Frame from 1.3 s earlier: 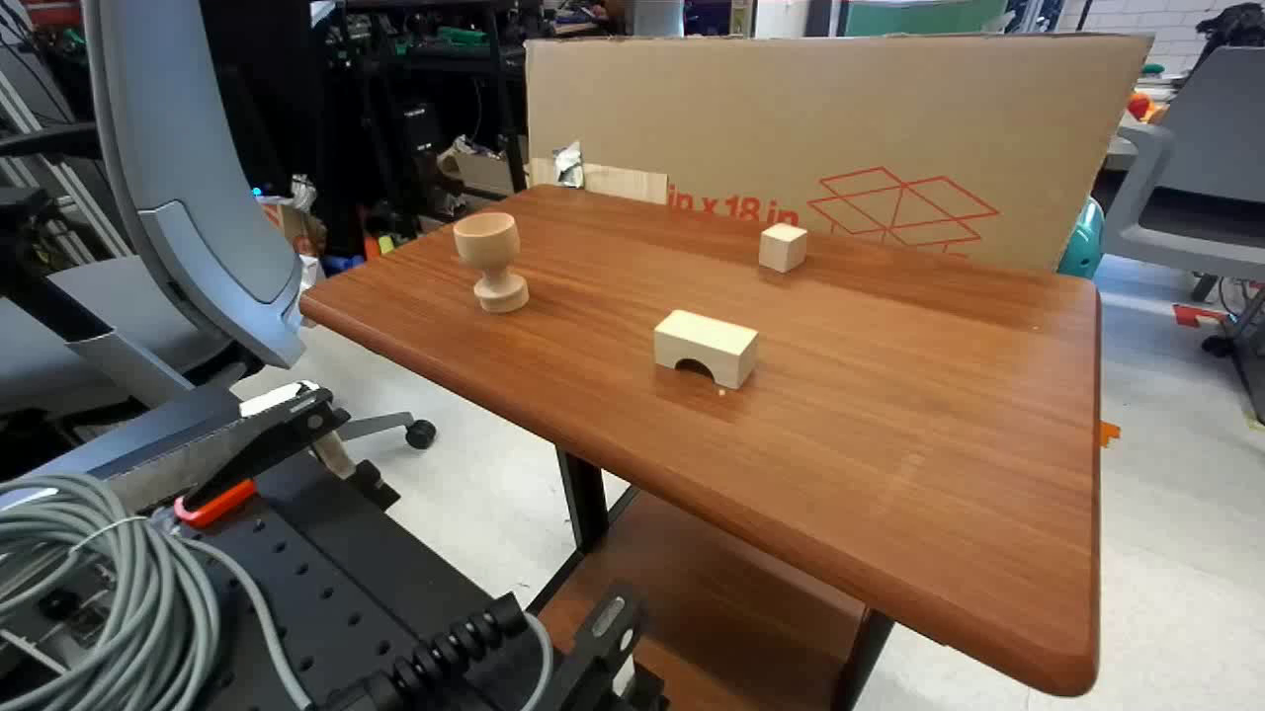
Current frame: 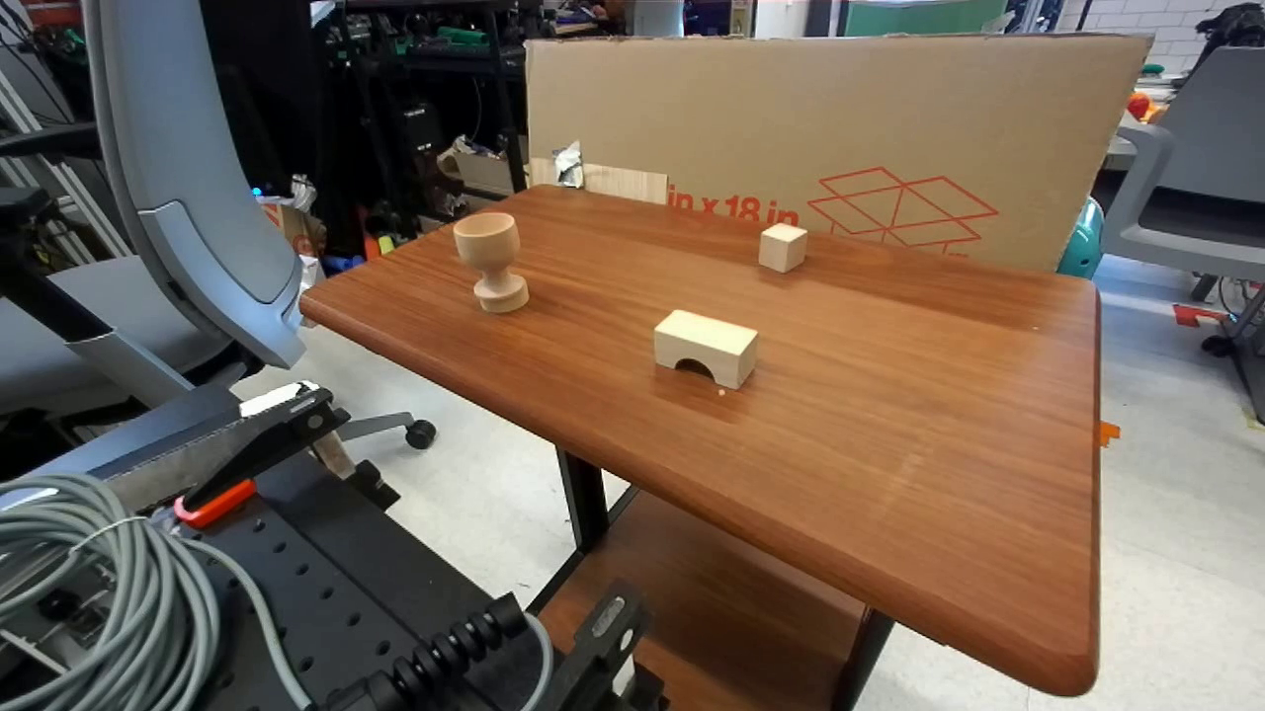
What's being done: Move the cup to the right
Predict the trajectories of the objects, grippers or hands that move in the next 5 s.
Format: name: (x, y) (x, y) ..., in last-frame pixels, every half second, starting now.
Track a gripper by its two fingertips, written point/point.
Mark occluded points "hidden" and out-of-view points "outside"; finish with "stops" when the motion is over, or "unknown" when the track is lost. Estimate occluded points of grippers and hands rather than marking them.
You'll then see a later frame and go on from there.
wooden goblet cup: (490, 253) (490, 253) (490, 253) (490, 253) (490, 253) (490, 253) (495, 249) (502, 224) (553, 127) (674, 74) (791, 87)
gripper: outside (382, 42)/(276, 60) (470, 141)/(370, 139) (495, 193)/(399, 183) (501, 246)/(407, 237) (513, 243)/(423, 235) (518, 243)/(458, 238) (525, 227)/(476, 223) (557, 113)/(509, 108) (699, 54)/(645, 47) (814, 88)/(760, 69)

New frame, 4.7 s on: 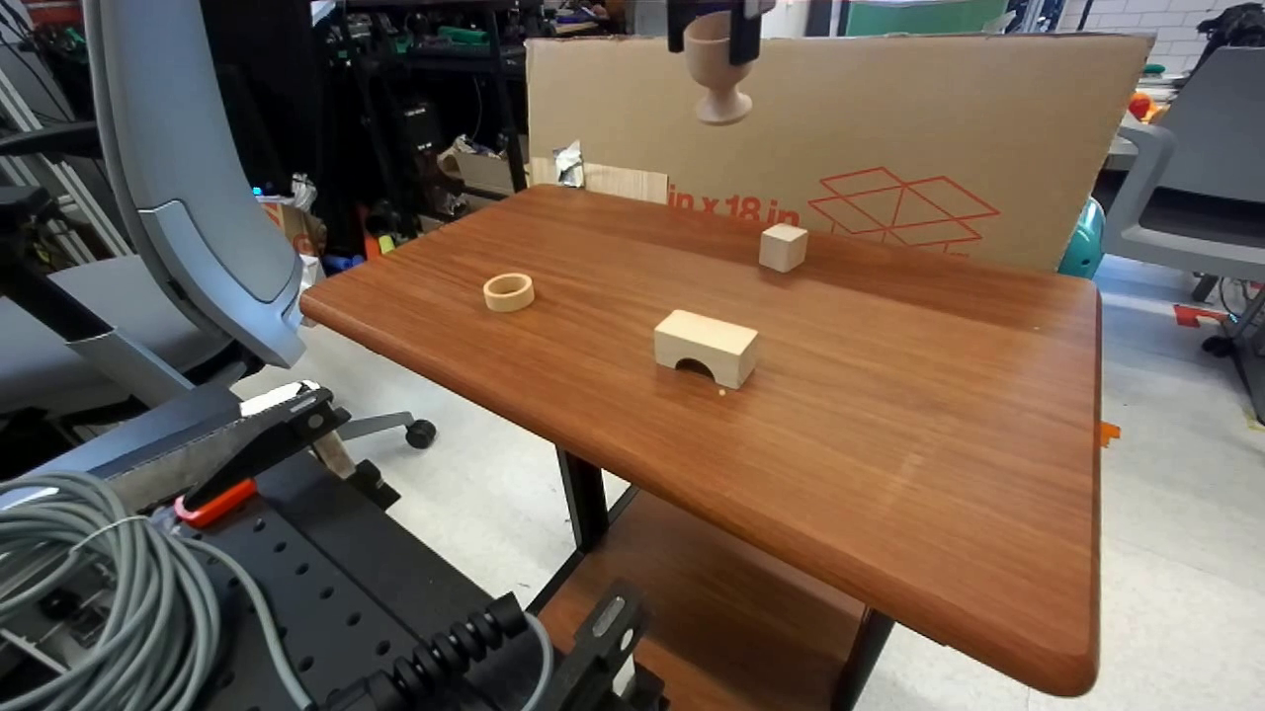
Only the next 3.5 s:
wooden goblet cup: (719, 65) (826, 105) (906, 174) (937, 247) (949, 284) stops
gripper: (741, 60)/(687, 49) (851, 107)/(799, 85) (936, 179)/(895, 146) (935, 277)/(922, 239) (938, 290)/(938, 247) (863, 182)/(849, 128) (660, 128)/(628, 88) (525, 97)/(472, 69)

